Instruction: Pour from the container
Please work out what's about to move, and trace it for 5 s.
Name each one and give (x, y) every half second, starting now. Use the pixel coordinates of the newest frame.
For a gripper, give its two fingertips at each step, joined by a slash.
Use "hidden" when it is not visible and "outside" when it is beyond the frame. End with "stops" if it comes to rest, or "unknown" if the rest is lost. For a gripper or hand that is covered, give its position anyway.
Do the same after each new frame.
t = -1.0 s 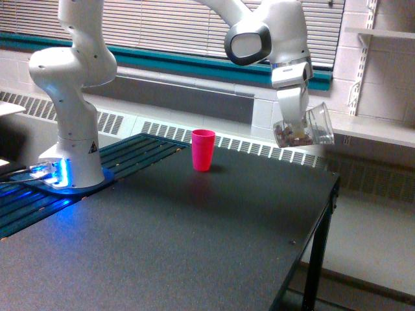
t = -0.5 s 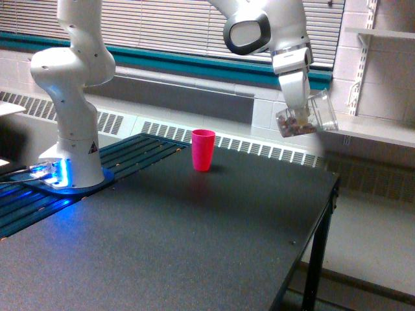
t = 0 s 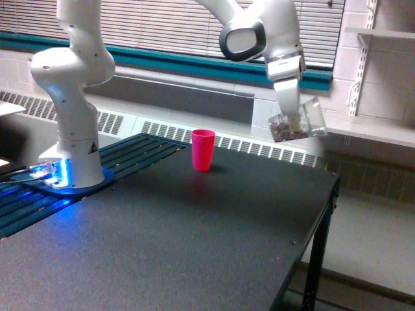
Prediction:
clear plastic jar: (298, 122) (283, 122) (267, 120) (248, 120) (234, 117) (219, 114) (212, 114) (206, 114) (201, 114) (196, 112) (190, 112)
wrapped candy: (299, 135) (285, 134) (268, 132) (250, 132) (235, 128) (220, 124) (213, 124) (207, 124) (201, 123) (197, 121) (191, 120)
wrapped candy: (293, 135) (279, 135) (263, 133) (245, 133) (231, 129) (217, 125) (209, 125) (203, 124) (198, 123) (194, 122) (187, 121)
wrapped candy: (287, 135) (273, 135) (257, 133) (240, 133) (226, 129) (212, 125) (205, 125) (199, 124) (194, 123) (189, 122) (183, 121)
wrapped candy: (289, 130) (275, 129) (259, 127) (241, 127) (227, 124) (213, 121) (206, 120) (200, 119) (195, 118) (190, 116) (184, 115)
wrapped candy: (279, 137) (266, 136) (251, 135) (233, 134) (220, 131) (206, 127) (199, 126) (193, 125) (188, 124) (183, 122) (177, 121)
wrapped candy: (283, 127) (269, 127) (254, 125) (236, 125) (222, 122) (209, 119) (201, 119) (196, 118) (190, 117) (186, 115) (180, 114)
wrapped candy: (277, 131) (263, 130) (248, 129) (231, 129) (217, 126) (203, 122) (196, 122) (190, 121) (185, 120) (180, 118) (174, 117)
gripper: (296, 127)/(296, 126) (281, 131)/(281, 131) (267, 125)/(266, 125) (247, 127)/(247, 126) (233, 124)/(232, 123) (220, 119)/(220, 118) (209, 120)/(208, 120) (205, 119)/(204, 119) (201, 118)/(200, 118) (195, 117)/(194, 117) (191, 115)/(190, 114)

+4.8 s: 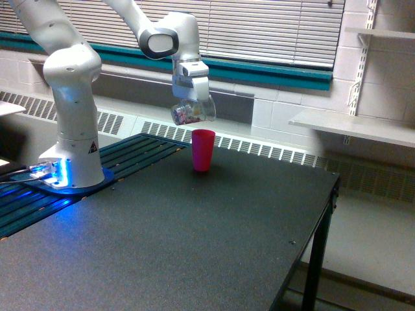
clear plastic jar: (193, 111) (185, 113) (181, 115) (177, 116) (175, 116) (175, 116) (176, 117) (177, 117) (179, 117) stops
wrapped candy: (194, 119) (185, 122) (181, 123) (178, 123) (176, 124) (177, 132) (178, 150) (180, 168) (180, 172) stops
wrapped candy: (191, 120) (182, 122) (178, 123) (174, 123) (172, 124) (175, 131) (182, 148) (189, 165) (189, 168) stops
wrapped candy: (186, 120) (178, 122) (174, 122) (171, 123) (169, 123) (173, 126) (183, 132) (193, 139) (200, 169) (202, 178) (202, 179)
wrapped candy: (187, 115) (180, 117) (176, 117) (172, 118) (171, 119) (174, 120) (182, 125) (191, 130) (201, 165) (203, 174) (203, 174)
wrapped candy: (180, 121) (172, 122) (168, 122) (164, 122) (161, 122) (166, 123) (176, 125) (186, 127) (195, 163) (196, 170) (196, 170)
wrapped candy: (183, 113) (175, 115) (171, 116) (167, 116) (165, 117) (168, 118) (176, 122) (184, 125) (184, 156) (167, 165) (163, 165)
wrapped candy: (177, 117) (169, 119) (165, 119) (161, 119) (159, 119) (162, 120) (171, 122) (179, 125) (190, 131) (194, 132) (195, 132)
gripper: (193, 115)/(192, 114) (186, 117)/(185, 116) (182, 118)/(181, 117) (178, 118)/(176, 118) (174, 119)/(173, 118) (174, 119)/(173, 118) (175, 119)/(174, 119) (177, 120)/(176, 119) (178, 120)/(177, 119) stops

